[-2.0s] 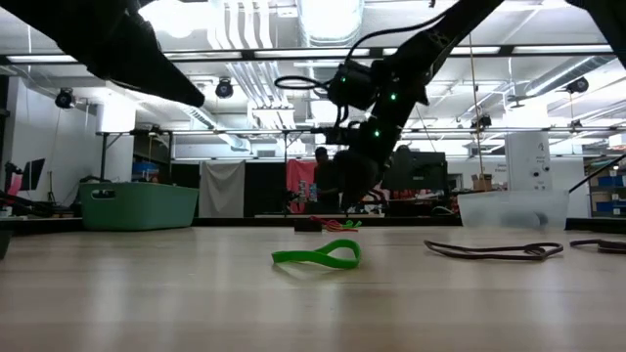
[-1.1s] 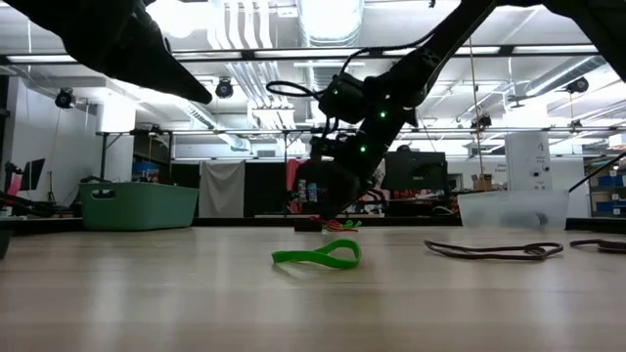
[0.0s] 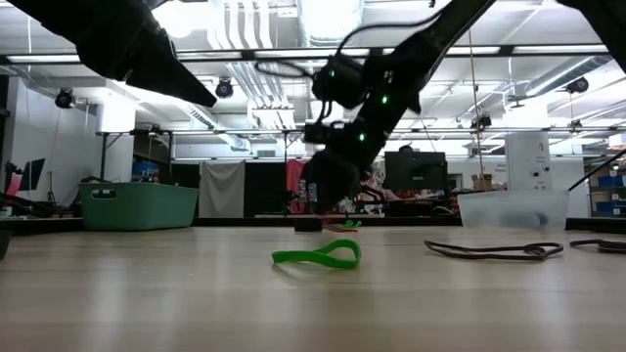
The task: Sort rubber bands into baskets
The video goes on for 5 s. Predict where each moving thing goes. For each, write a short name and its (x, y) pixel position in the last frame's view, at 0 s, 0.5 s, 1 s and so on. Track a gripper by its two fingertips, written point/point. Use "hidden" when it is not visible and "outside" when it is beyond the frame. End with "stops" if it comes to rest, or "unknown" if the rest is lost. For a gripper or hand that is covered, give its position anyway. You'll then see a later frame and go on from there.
thin red rubber band: (335, 222) (341, 196) (358, 178) (400, 182) (385, 157) (273, 67) (245, 61) (261, 53) (254, 53) (248, 54) (230, 74)
robot's left gripper: (212, 101)/(213, 102) (212, 108)/(214, 108) (216, 123)/(217, 126) (242, 55)/(227, 40) outside (267, 13)/outside (274, 38)/(266, 4) (278, 45)/(271, 14) (281, 47)/(275, 23) (278, 52)/(278, 51) (248, 71)/(248, 71)
robot's right gripper: (319, 213)/(319, 213) (306, 147)/(306, 147) (363, 131)/(363, 131) (420, 127)/(420, 127) (366, 78)/(366, 78) outside outside outside outside outside (266, 31)/(267, 32)

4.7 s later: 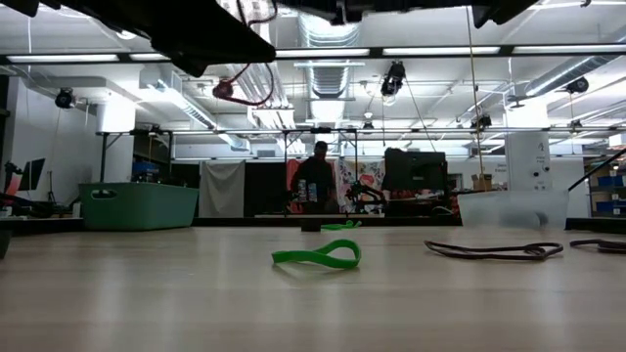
thin red rubber band: (246, 54) (220, 87) (188, 128) (163, 163) (153, 180) (155, 181) hidden hidden hidden hidden hidden
robot's left gripper: (271, 53)/(271, 53) (239, 73)/(239, 73) (210, 105)/(210, 105) (145, 165)/(145, 165) (134, 176)/(140, 180) (159, 153)/(168, 157) (182, 103)/(185, 103) (179, 99)/(181, 105) (170, 111)/(171, 117) (169, 115)/(171, 123) (170, 115)/(171, 122)
robot's right gripper: outside (280, 73)/(285, 75) (289, 106)/(301, 110) (290, 110)/(302, 114) (297, 123)/(308, 125) (312, 147)/(323, 147) (320, 158)/(335, 162) (306, 178)/(322, 180) (305, 210)/(322, 211) (303, 227)/(319, 227) (312, 227)/(313, 227)

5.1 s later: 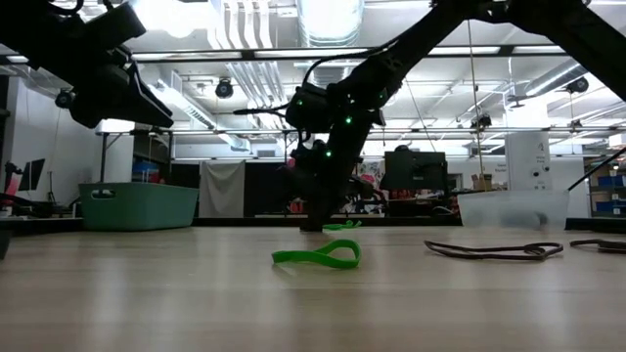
wide black rubber band: (311, 226) (371, 199) (431, 169) (457, 175) (482, 181) (495, 189) (512, 211) (519, 220) stops
robot's left gripper: (170, 115)/(171, 122) (170, 114)/(172, 122) (171, 114)/(173, 121) (171, 114)/(173, 121) (172, 113)/(174, 120) (174, 111)/(176, 118) (175, 110)/(178, 116) (177, 124)/(179, 121) (195, 120)/(187, 111) (264, 193)/(252, 203) (293, 228)/(279, 241)
robot's right gripper: (313, 226)/(314, 226) (376, 200)/(376, 199) (436, 167)/(436, 167) (497, 179)/(497, 179) (500, 181)/(500, 181) (495, 183)/(503, 181) (484, 181)/(501, 177) (426, 146)/(437, 145) (392, 133)/(397, 134) (390, 131)/(396, 133) (388, 128)/(394, 131)

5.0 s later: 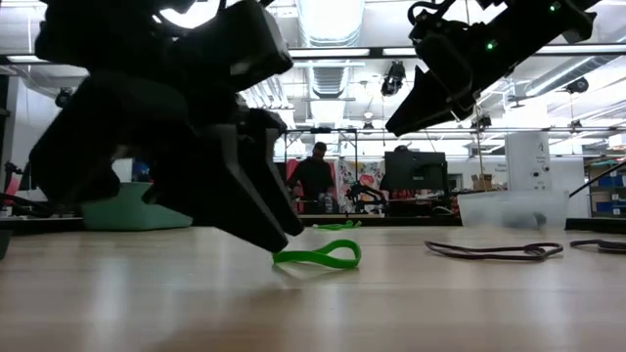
wide green rubber band: (317, 254) (321, 247) (283, 195) (4, 59) hidden hidden hidden hidden hidden hidden hidden
robot's left gripper: (293, 228)/(279, 241) (304, 258)/(294, 266) (275, 213)/(275, 213) outside outside outside outside (22, 32)/outside (149, 81)/(135, 79) (174, 56)/(171, 55) (174, 74)/(172, 75)
robot's right gripper: (388, 128)/(394, 131) (390, 132)/(396, 134) (395, 140)/(401, 142) (395, 142)/(401, 143) (395, 142)/(401, 144) (391, 136)/(398, 140) (367, 94)/(373, 101) (374, 111)/(380, 119) (390, 110)/(393, 115) (455, 116)/(464, 133) (475, 141)/(481, 158)

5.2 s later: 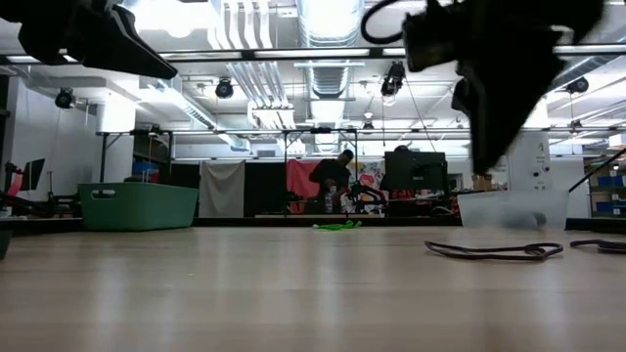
thin dark brown rubber band: (494, 251) (494, 251) (493, 251) (486, 251) (481, 245) (489, 253) (496, 253) (487, 253) (474, 254) (469, 254) (469, 254)
robot's right gripper: (490, 164)/(482, 171) (526, 236)/(503, 227) (542, 291)/(521, 280) (520, 268)/(520, 268) (502, 233)/(502, 233) (519, 252)/(512, 251) (513, 263)/(494, 255) (521, 227)/(506, 224) (530, 277)/(511, 263) (441, 249)/(440, 235) (460, 281)/(454, 276)

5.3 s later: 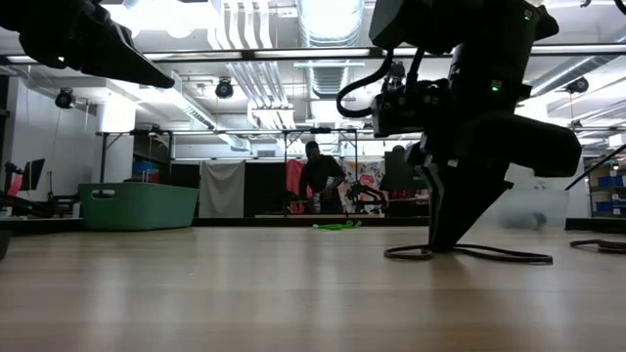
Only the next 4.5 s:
robot's left gripper: (171, 83)/(170, 83) (171, 83)/(170, 83) (172, 81)/(171, 81) (173, 80)/(172, 80) (173, 79)/(172, 79) (170, 21)/(164, 8) (36, 112)/(35, 110) (8, 147)/(17, 147) outside outside
robot's right gripper: (453, 276)/(453, 276) (495, 84)/(495, 84) outside outside outside (512, 46)/(504, 68) (461, 98)/(455, 104) (426, 123)/(422, 122) (403, 138)/(398, 139) (413, 153)/(408, 153)

